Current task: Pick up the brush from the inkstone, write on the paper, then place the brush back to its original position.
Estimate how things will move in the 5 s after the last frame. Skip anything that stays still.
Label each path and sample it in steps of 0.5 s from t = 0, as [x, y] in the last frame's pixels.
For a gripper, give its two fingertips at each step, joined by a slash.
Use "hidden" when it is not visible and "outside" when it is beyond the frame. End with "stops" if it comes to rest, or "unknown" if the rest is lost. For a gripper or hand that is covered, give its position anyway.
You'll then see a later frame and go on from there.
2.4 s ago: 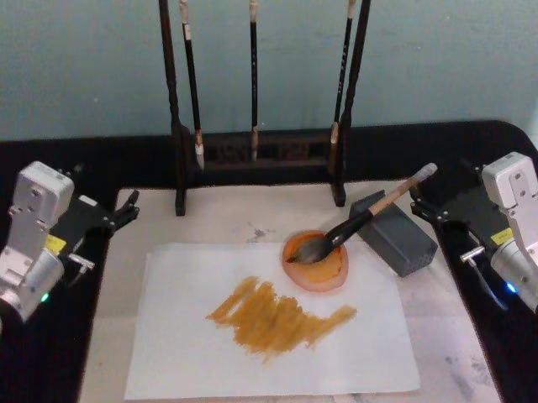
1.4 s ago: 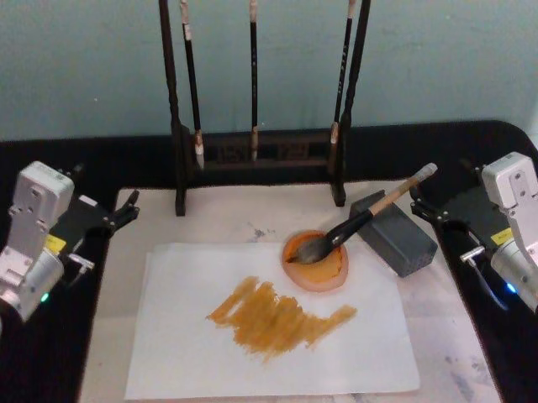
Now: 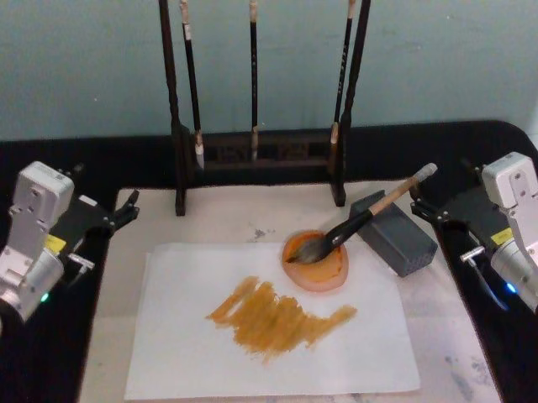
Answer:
robot's right gripper: [412, 187]/[461, 159] [412, 187]/[461, 159] [412, 187]/[461, 159] [437, 190]/[485, 176] [444, 205]/[471, 221] [427, 179]/[445, 203] [402, 165]/[418, 192] [397, 158]/[413, 184] [398, 160]/[411, 182] [402, 168]/[408, 177] [404, 171]/[407, 175]

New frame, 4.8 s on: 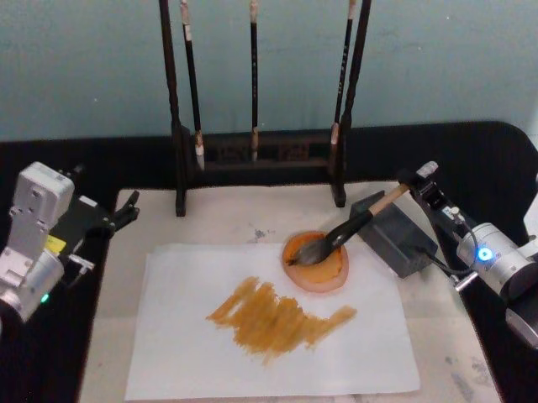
large calligraphy brush with wooden handle: [358, 219] [359, 217] [361, 212] [349, 185] [319, 174] [288, 187] [275, 196] [276, 196] [271, 200] [251, 218] [244, 239]
robot's right gripper: [404, 171]/[407, 175] [405, 171]/[407, 175] [408, 161]/[410, 166] [394, 115]/[398, 118] [325, 104]/[330, 103] [280, 121]/[287, 115] [266, 132]/[272, 126] [267, 132]/[273, 126] [263, 134]/[269, 128] [225, 160]/[230, 151] [221, 181]/[225, 173]

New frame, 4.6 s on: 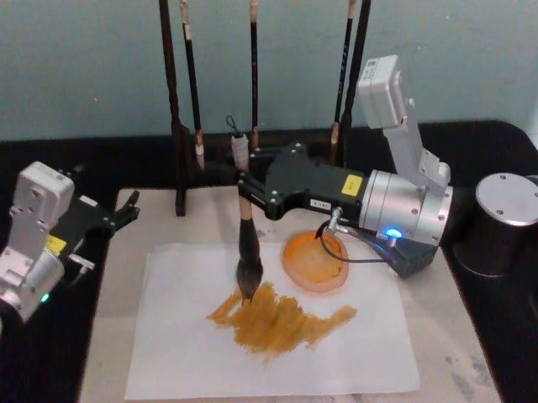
large calligraphy brush with wooden handle: [246, 222] [243, 243] [249, 238] [255, 233] [247, 242] [239, 250] [231, 259] [240, 263] [260, 244] [266, 237] [255, 219]
robot's right gripper: [222, 163]/[227, 154] [220, 183]/[225, 175] [219, 187]/[224, 179] [236, 173]/[241, 165] [256, 160]/[261, 154] [241, 154]/[246, 147] [209, 198]/[214, 190] [219, 202]/[223, 194] [242, 183]/[246, 176] [250, 176]/[255, 169] [244, 154]/[250, 148]

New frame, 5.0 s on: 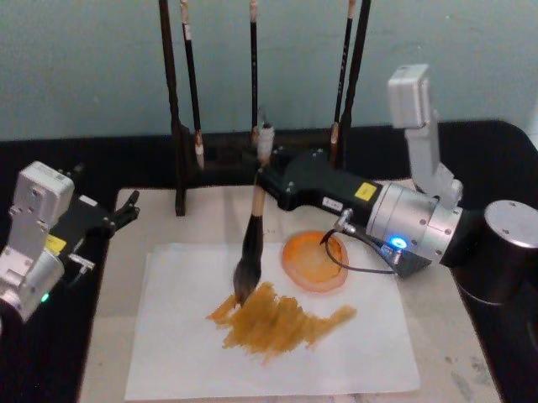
large calligraphy brush with wooden handle: [255, 219] [292, 197] [336, 190] [355, 194] [370, 198] [370, 198] [370, 198] [367, 199] [363, 211] [362, 214] [362, 217]
robot's right gripper: [244, 154]/[250, 148] [315, 124]/[321, 123] [372, 124]/[376, 127] [414, 129]/[418, 133] [414, 140]/[418, 144] [413, 140]/[417, 143] [417, 137]/[421, 142] [411, 142]/[415, 147] [406, 158]/[409, 163] [409, 164]/[412, 170] [406, 170]/[410, 175]

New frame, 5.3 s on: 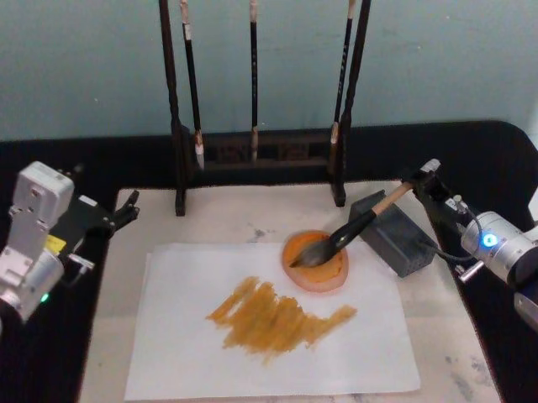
robot's right gripper: [407, 170]/[410, 176] [407, 170]/[410, 176] [401, 161]/[413, 182] [399, 156]/[416, 187] [403, 163]/[421, 194] [417, 164]/[438, 195] [422, 154]/[453, 175] [391, 158]/[438, 152] [366, 194]/[413, 174] [356, 214]/[401, 190] [357, 214]/[402, 190]

